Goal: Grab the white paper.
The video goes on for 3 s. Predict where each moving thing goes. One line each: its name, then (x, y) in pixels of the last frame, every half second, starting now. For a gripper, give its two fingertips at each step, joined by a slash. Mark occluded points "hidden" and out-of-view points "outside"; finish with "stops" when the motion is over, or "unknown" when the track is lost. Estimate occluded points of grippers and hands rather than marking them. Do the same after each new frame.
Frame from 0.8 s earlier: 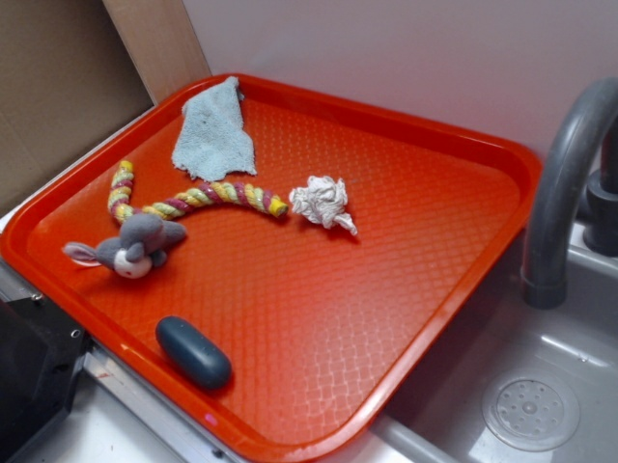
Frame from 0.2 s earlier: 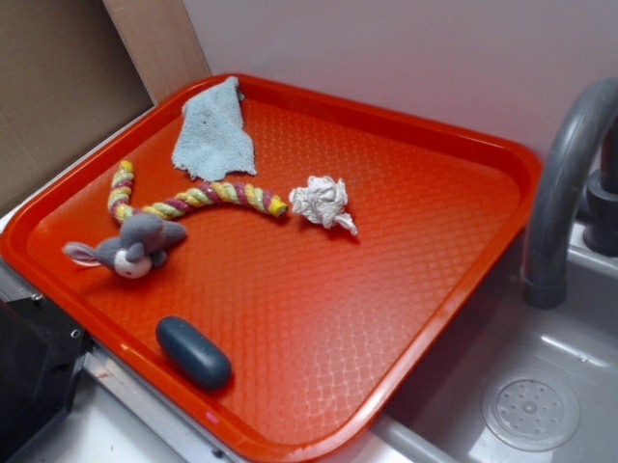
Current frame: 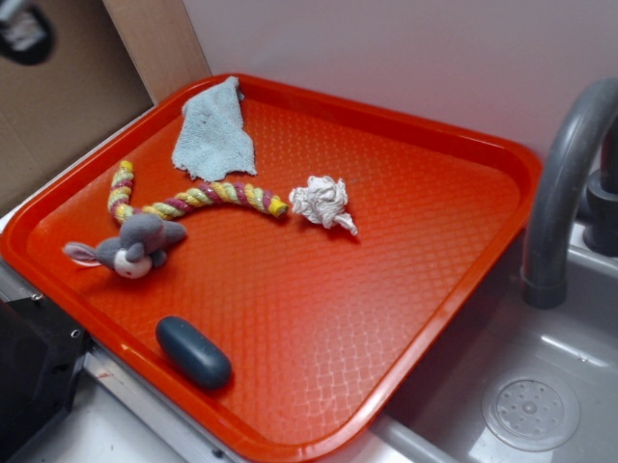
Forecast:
robot's right gripper: (6, 27)/(47, 43) (222, 93)/(262, 114) (317, 150)/(358, 183) (320, 176)/(356, 216) (319, 189)/(346, 219) (312, 163)/(333, 183) (235, 57)/(257, 70)

